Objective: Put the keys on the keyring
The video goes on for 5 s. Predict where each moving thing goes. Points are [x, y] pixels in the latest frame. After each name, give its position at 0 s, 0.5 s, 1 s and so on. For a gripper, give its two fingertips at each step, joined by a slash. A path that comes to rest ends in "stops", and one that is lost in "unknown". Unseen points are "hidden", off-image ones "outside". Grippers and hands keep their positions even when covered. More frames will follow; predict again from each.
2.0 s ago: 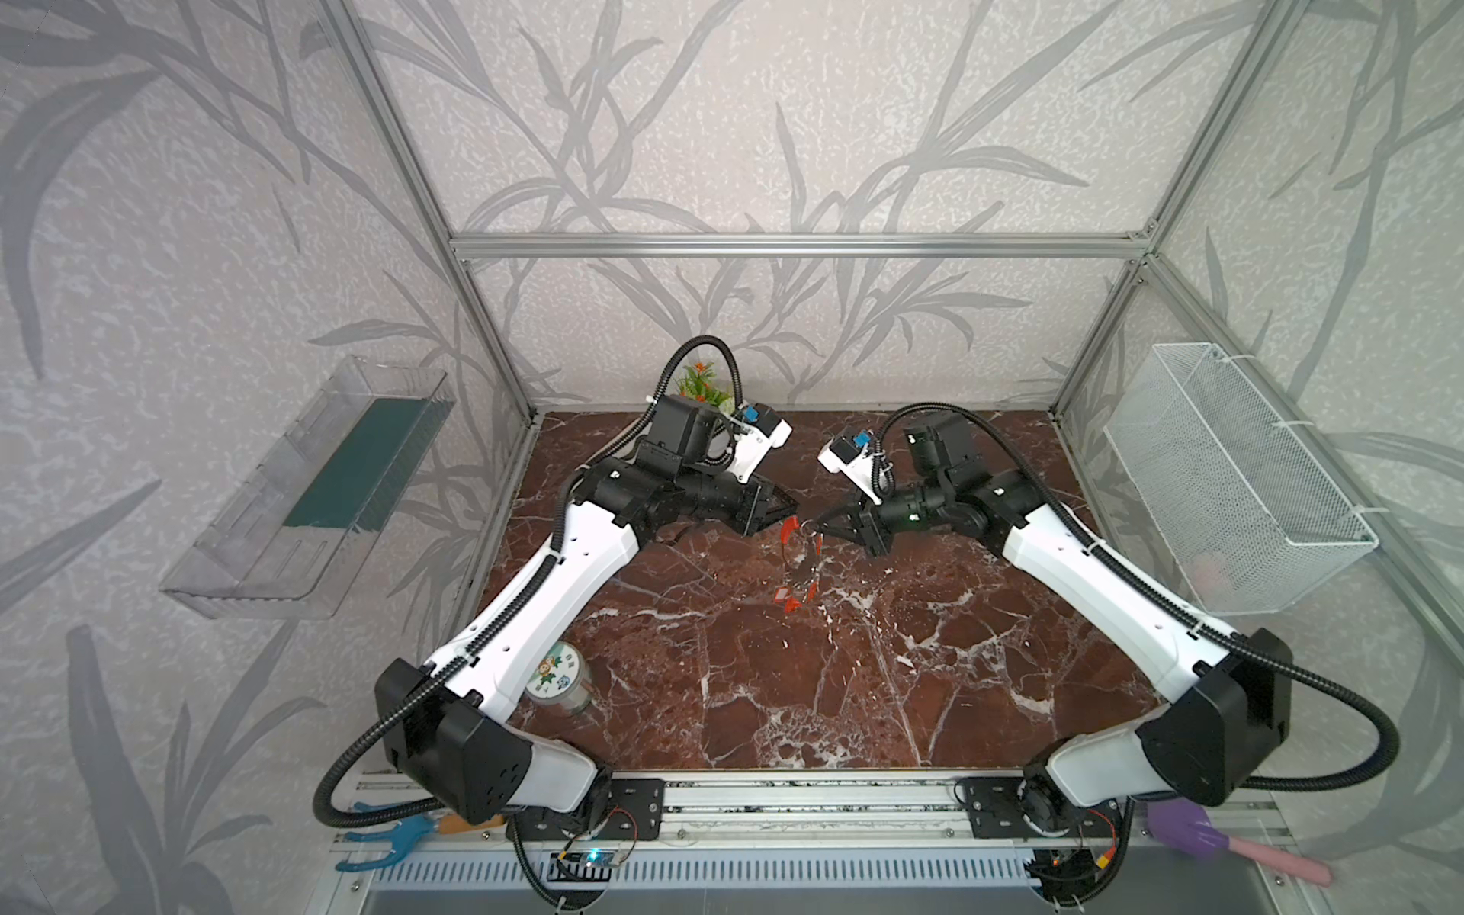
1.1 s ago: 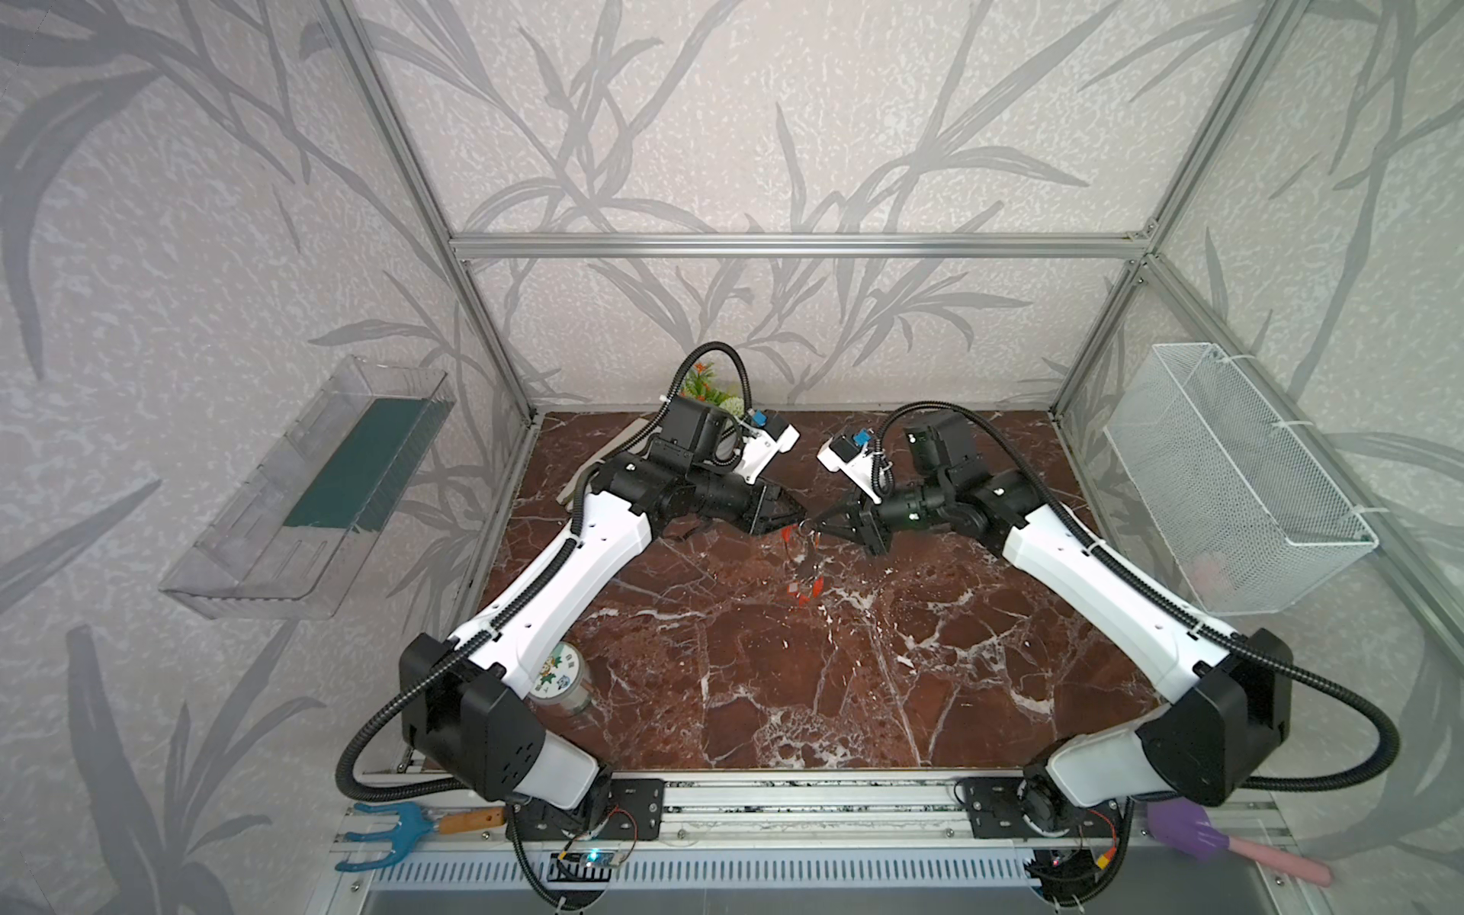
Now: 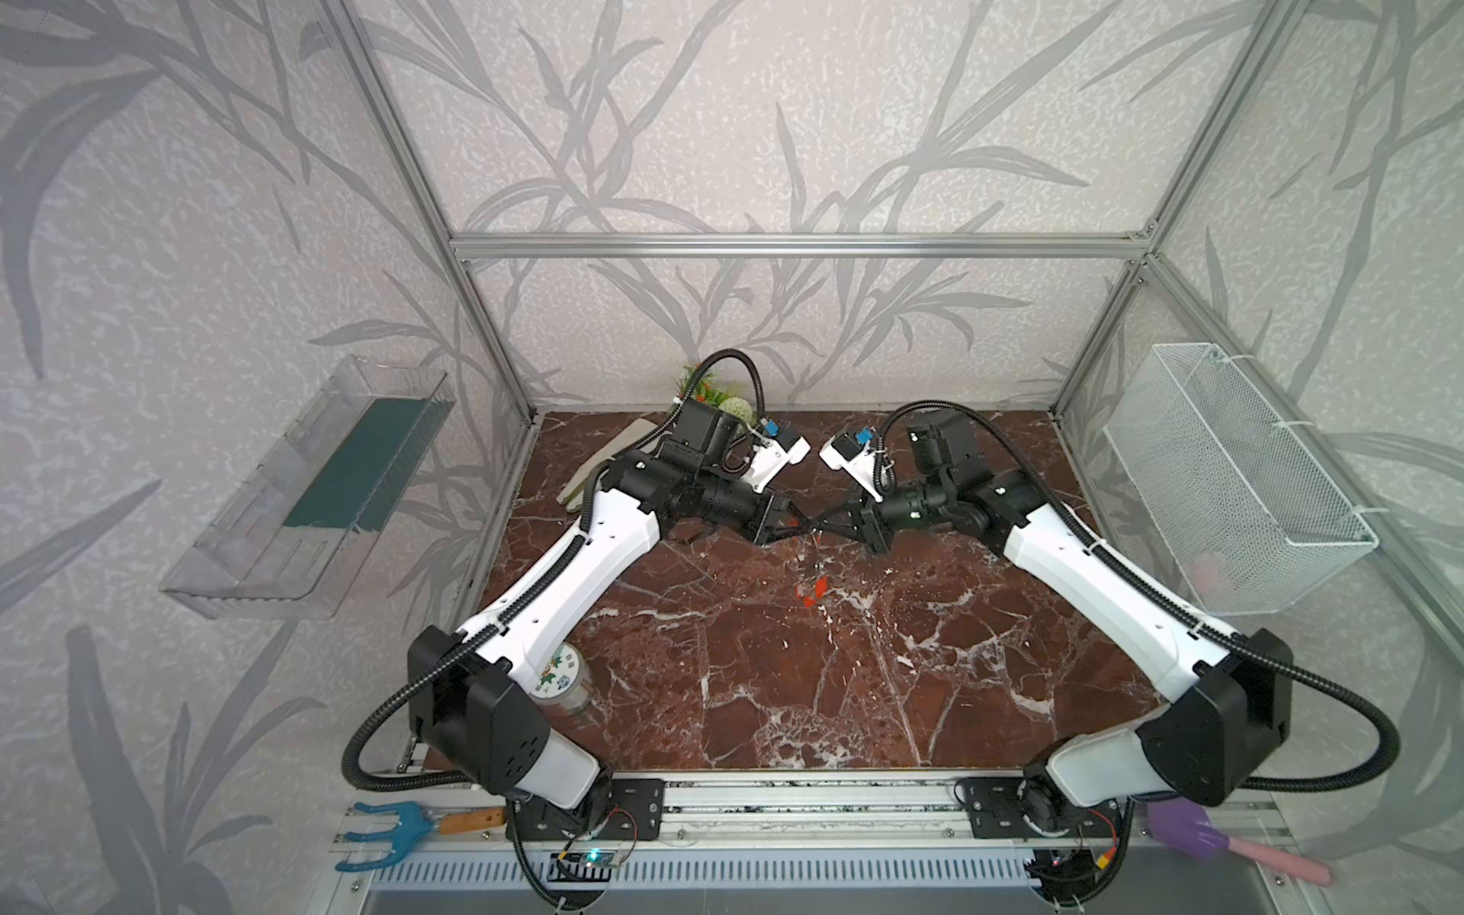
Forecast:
large metal keyring with red keys: [812, 558] [811, 559] [807, 560] [815, 548] [818, 515] [822, 515] [824, 517] [815, 519] [814, 512] [819, 501] [819, 496]
small red-headed key: [798, 524] [798, 524] [799, 523] [799, 512] [802, 483] [832, 485] [826, 485] [813, 485] [811, 481] [811, 475] [821, 469]
robot's left gripper: [810, 527]/[811, 527] [808, 523]/[811, 525] [810, 526]/[811, 526] [811, 516]/[811, 516] [817, 477]/[817, 477] [820, 475]/[821, 475] [819, 478]/[819, 478] [814, 481]/[814, 481] [817, 469]/[817, 469] [816, 451]/[816, 451] [821, 454]/[821, 454]
robot's right gripper: [813, 523]/[813, 523] [813, 525]/[813, 525] [814, 525]/[814, 525] [821, 519]/[827, 508] [852, 485]/[864, 470] [843, 475]/[850, 465] [836, 479]/[839, 473] [828, 489]/[828, 489] [821, 493]/[821, 493] [838, 479]/[845, 471] [834, 455]/[838, 449]

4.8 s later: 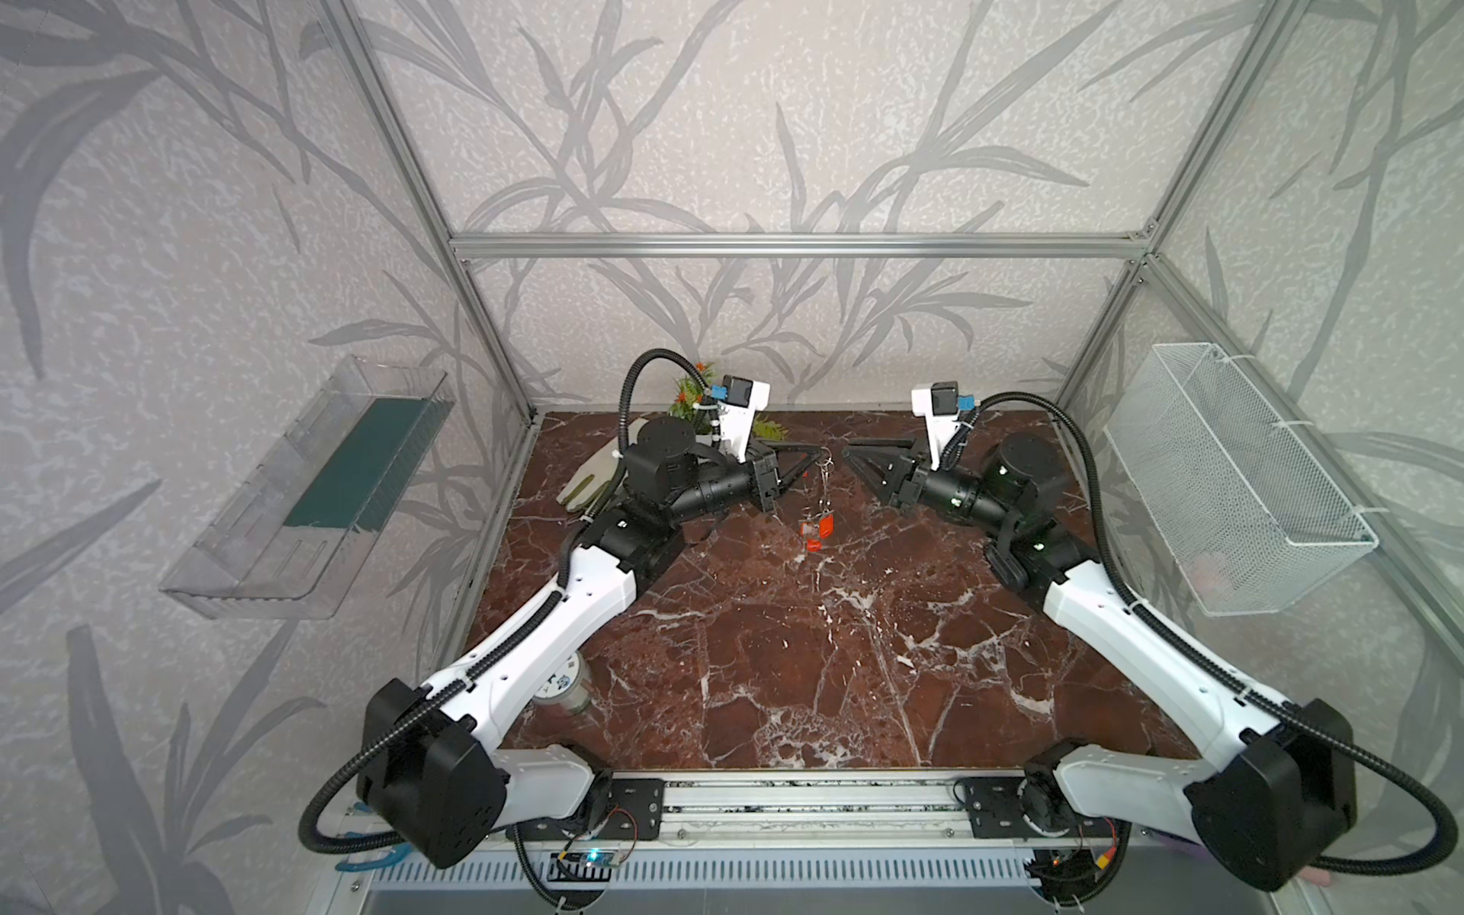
large metal keyring with red keys: [819, 496] [819, 494] [821, 497] [823, 506] [821, 538] [812, 549] [808, 553] [811, 552] [827, 527] [819, 512] [822, 501]
small red-headed key: [819, 469] [823, 469] [824, 472] [826, 478] [821, 514] [812, 531] [816, 535] [809, 526] [820, 507] [803, 479] [826, 480]
robot's left gripper: [818, 452]/[818, 452] [821, 454]/[821, 454] [821, 454]/[821, 454] [814, 465]/[818, 467] [809, 495]/[813, 499] [806, 510]/[810, 514] [809, 516]/[812, 518] [814, 516]/[814, 516] [820, 495]/[820, 495] [823, 473]/[823, 473] [825, 461]/[825, 461]
robot's right gripper: [843, 453]/[848, 446] [828, 459]/[831, 455] [829, 460]/[829, 460] [831, 470]/[831, 470] [821, 505]/[821, 505] [816, 518]/[816, 518] [815, 519]/[815, 519] [817, 517]/[817, 517] [844, 498]/[849, 489] [846, 476]/[851, 467] [838, 468]/[844, 459]

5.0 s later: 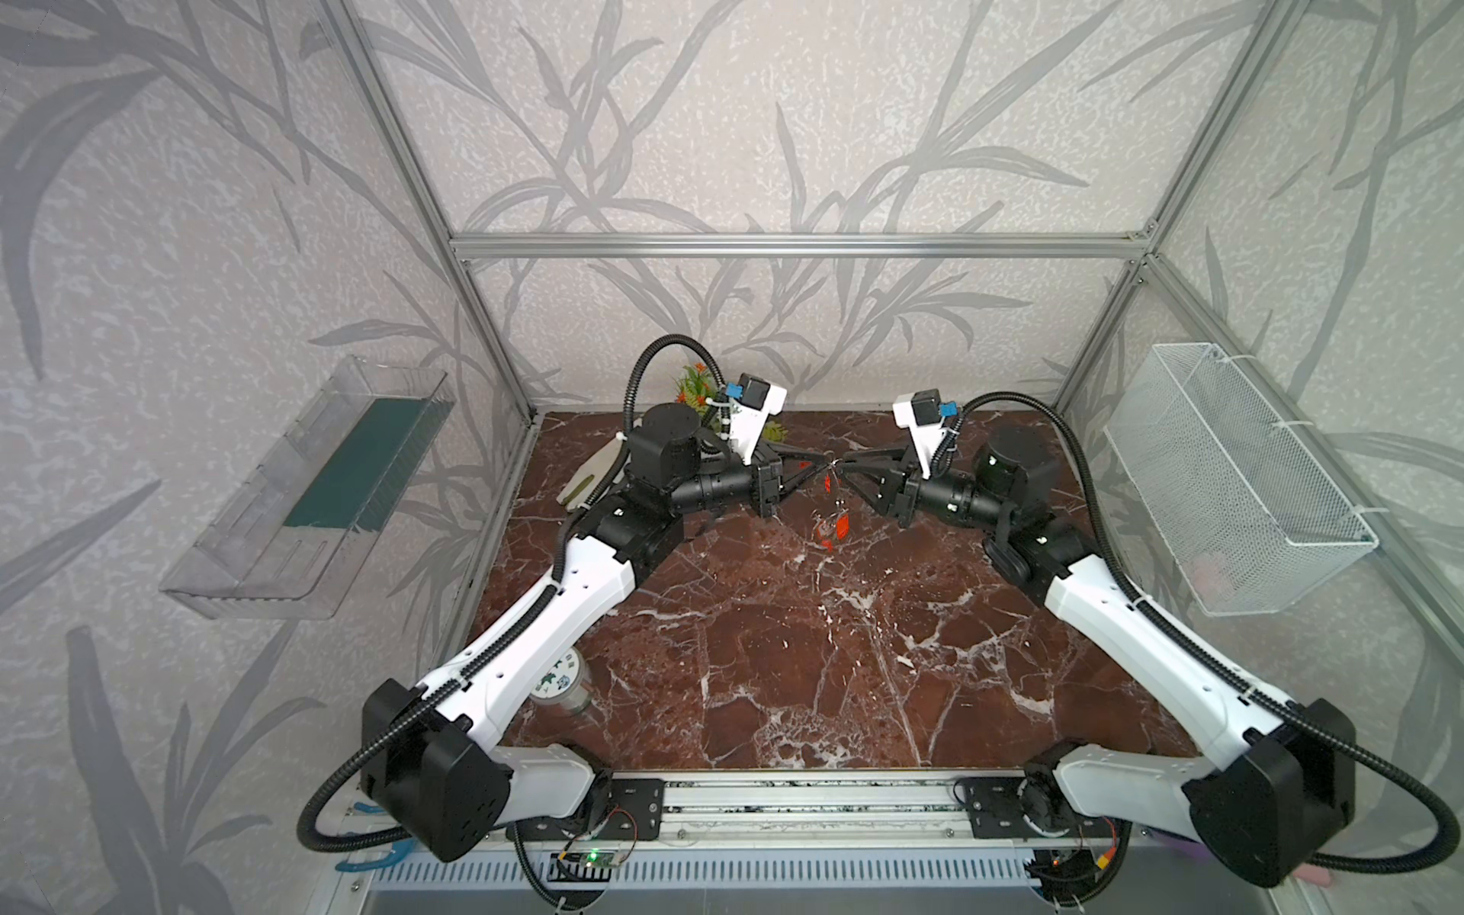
large metal keyring with red keys: [821, 501] [828, 501] [814, 499] [813, 500] [814, 510] [815, 538] [813, 561] [813, 562] [815, 564] [817, 560] [823, 519]
small red-headed key: [826, 480] [826, 478] [794, 467] [795, 468] [800, 478] [801, 509] [799, 533] [799, 527] [793, 537] [801, 524] [810, 485]
robot's left gripper: [825, 462]/[825, 462] [823, 459]/[823, 460] [823, 460]/[823, 460] [823, 461]/[823, 461] [815, 470]/[821, 475] [804, 493]/[811, 498] [811, 520]/[818, 525] [816, 530]/[820, 533] [820, 530]/[822, 532] [822, 526]/[822, 526] [832, 483]/[832, 483]
robot's right gripper: [837, 470]/[844, 460] [848, 450]/[852, 443] [837, 459]/[837, 454] [830, 465]/[830, 464] [827, 479]/[827, 479] [827, 513]/[827, 513] [823, 530]/[823, 530] [821, 531]/[821, 531] [822, 531]/[822, 531] [825, 529]/[829, 521] [852, 497]/[863, 485]

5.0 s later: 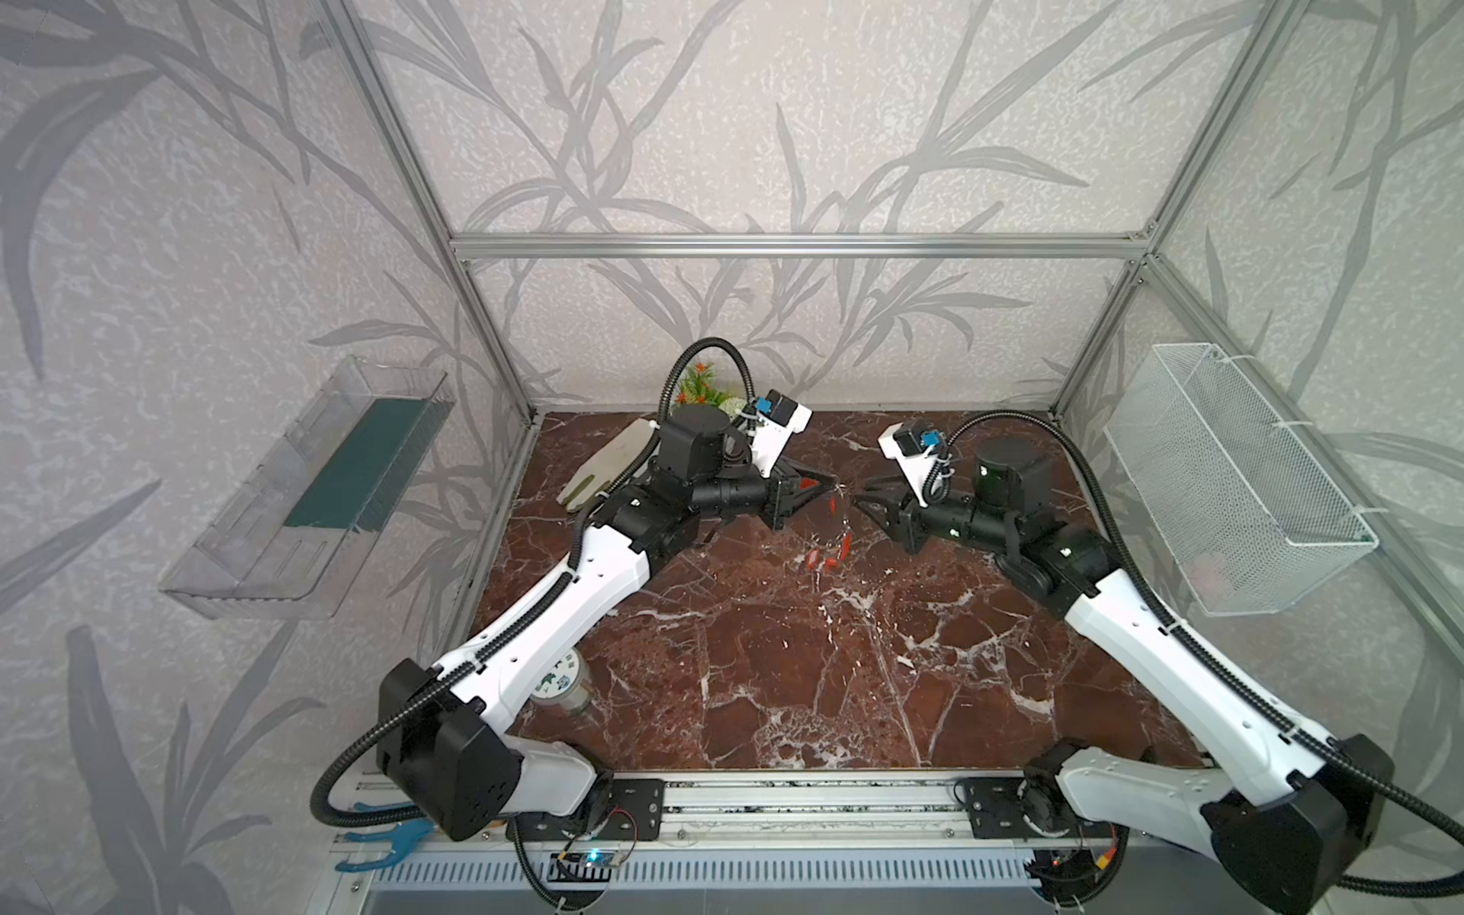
small red-headed key: [810, 485] [849, 480] [843, 477] [828, 484] [825, 481] [824, 484] [840, 485] [850, 469] [843, 479] stops
robot's right gripper: [852, 497]/[863, 485] [830, 500]/[840, 487] [845, 490]/[856, 477] [839, 496]/[849, 483] [813, 512]/[821, 499] [861, 479]/[870, 468] [846, 488]/[854, 478] [837, 489]/[846, 477] [846, 487]/[855, 476] [860, 479]/[866, 470] [852, 489]/[858, 479]

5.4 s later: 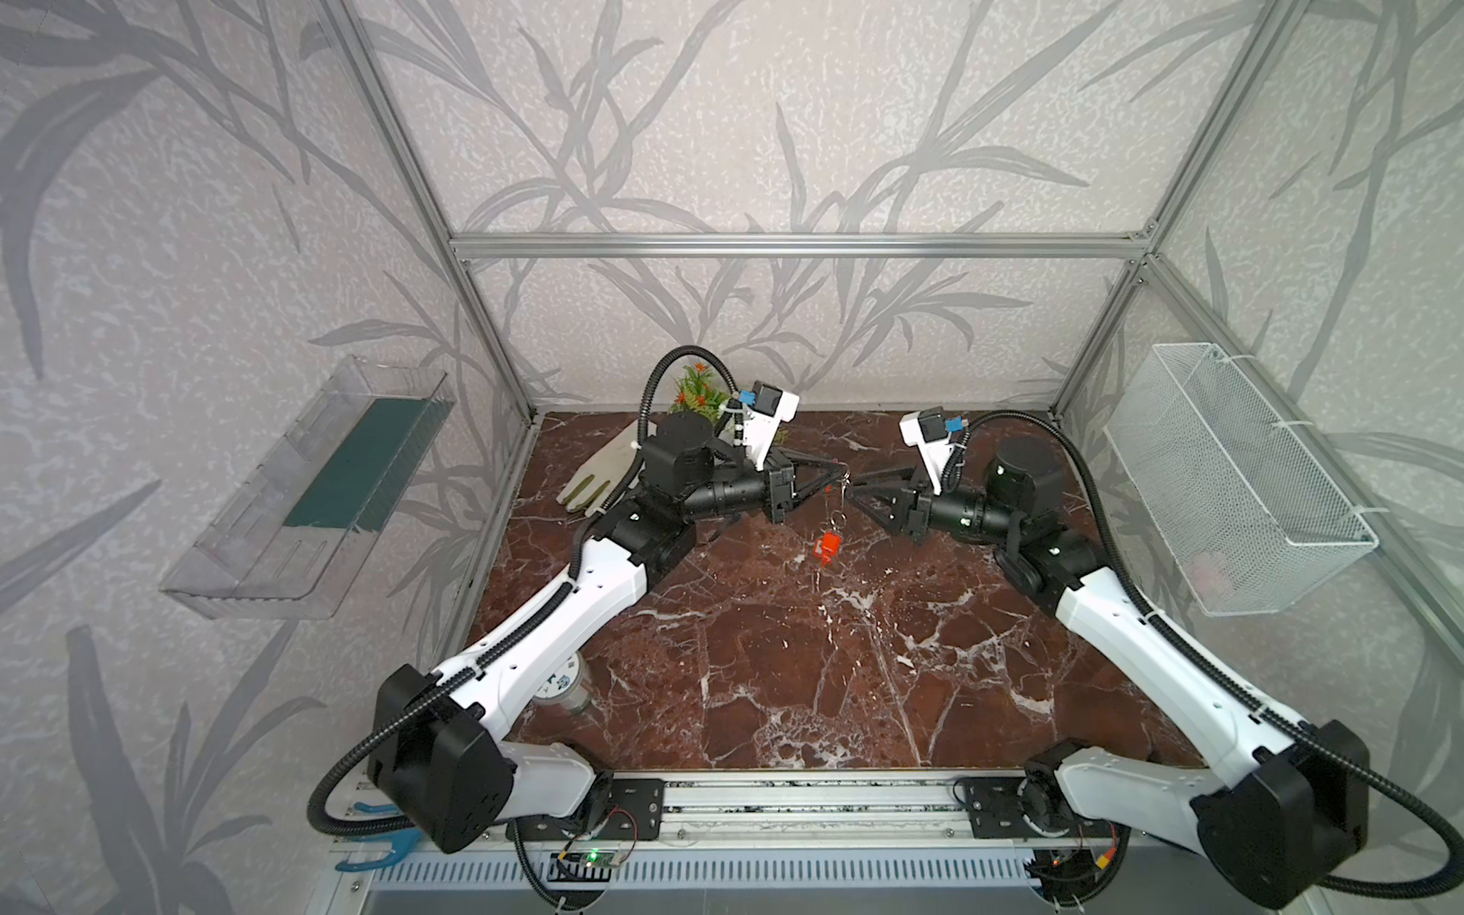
large metal keyring with red keys: [837, 508] [833, 505] [832, 504] [835, 506] [840, 512] [842, 521] [840, 518] [850, 520] [841, 520] [808, 501] [785, 460]
small red-headed key: [849, 483] [853, 476] [854, 479] [851, 498] [852, 500] [858, 487] [861, 487] [865, 483] [849, 482] [801, 469] hidden
robot's left gripper: [840, 471]/[840, 471] [841, 468]/[841, 468] [841, 468]/[841, 468] [841, 470]/[841, 470] [842, 476]/[842, 476] [841, 486]/[841, 486] [836, 485]/[844, 492] [829, 480]/[844, 492] [793, 471]/[824, 490] [767, 473]/[801, 494] [745, 466]/[782, 488]
robot's right gripper: [847, 495]/[853, 483] [836, 501]/[841, 491] [840, 495]/[840, 495] [841, 501]/[841, 500] [844, 493]/[844, 493] [855, 486]/[855, 485] [858, 482]/[858, 482] [860, 484]/[860, 483] [846, 482]/[847, 481] [794, 462]/[794, 462] [768, 434]/[769, 434]

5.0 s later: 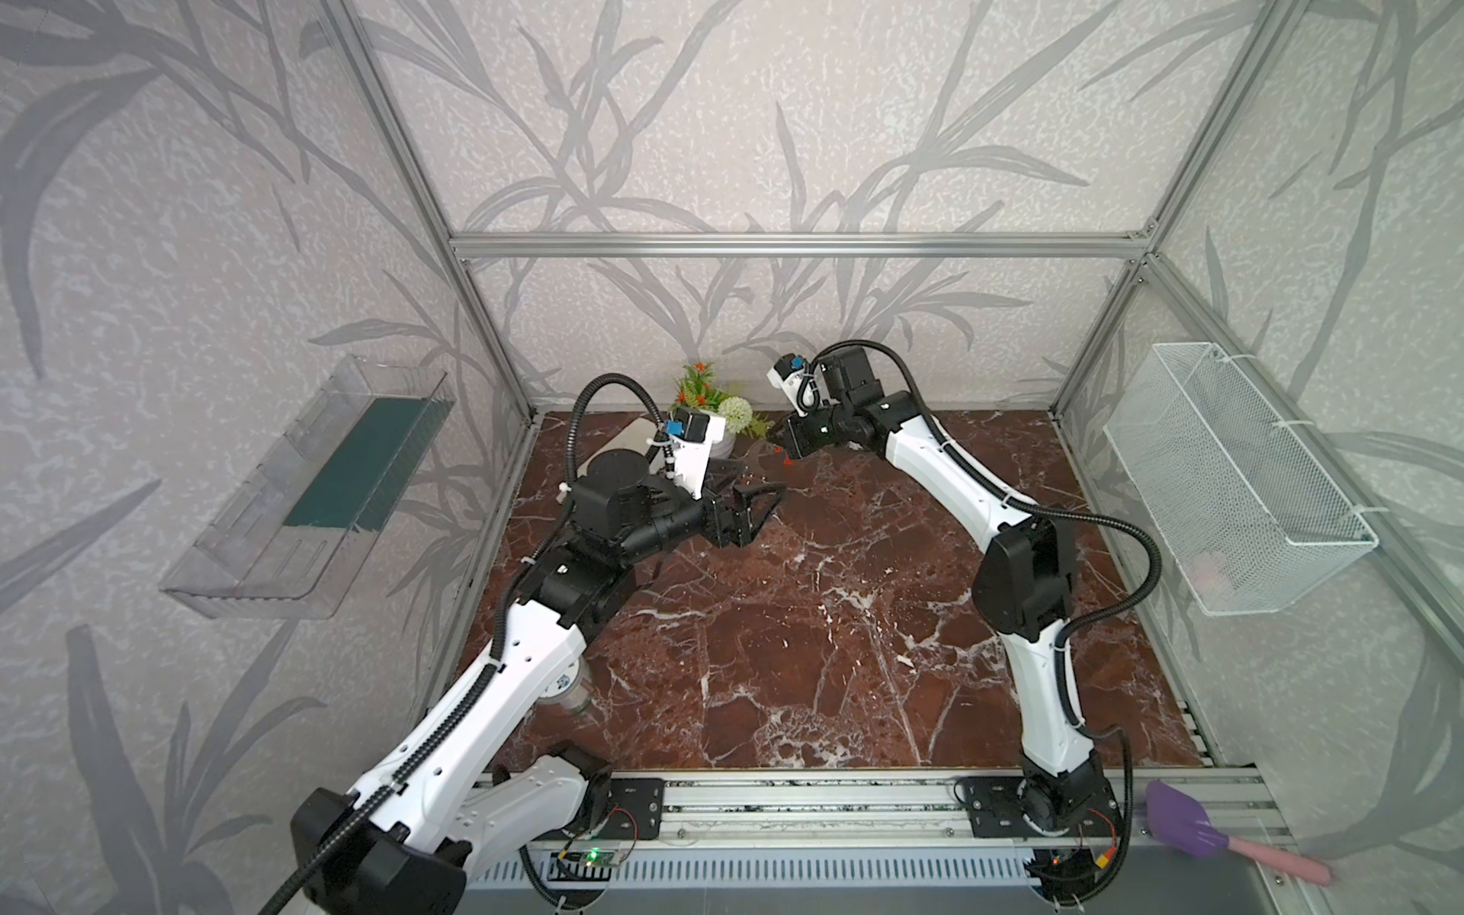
large metal keyring with red keys: [785, 460] [796, 492] [795, 510] [794, 528] [810, 542] [829, 568] [839, 587] stops
small red-headed key: hidden [787, 474] [794, 493] [801, 512] [823, 558] [854, 595] [870, 633] stops
robot's left gripper: [745, 466]/[782, 488] [741, 473]/[778, 494] [740, 475]/[777, 495] [742, 478]/[777, 497] [740, 482]/[776, 501] [740, 486]/[775, 503] [740, 487]/[775, 505] [740, 490]/[775, 508] [723, 488]/[765, 503] [649, 486]/[710, 485] [578, 534]/[633, 528]
robot's right gripper: [768, 434]/[769, 434] [774, 465]/[775, 464] [779, 474]/[779, 474] [790, 507]/[790, 507] [823, 560]/[823, 560] [850, 596]/[850, 595] [869, 640]/[869, 639] [872, 649]/[878, 648] [886, 623]/[904, 620] [921, 574]/[977, 573] [965, 547]/[1024, 552]

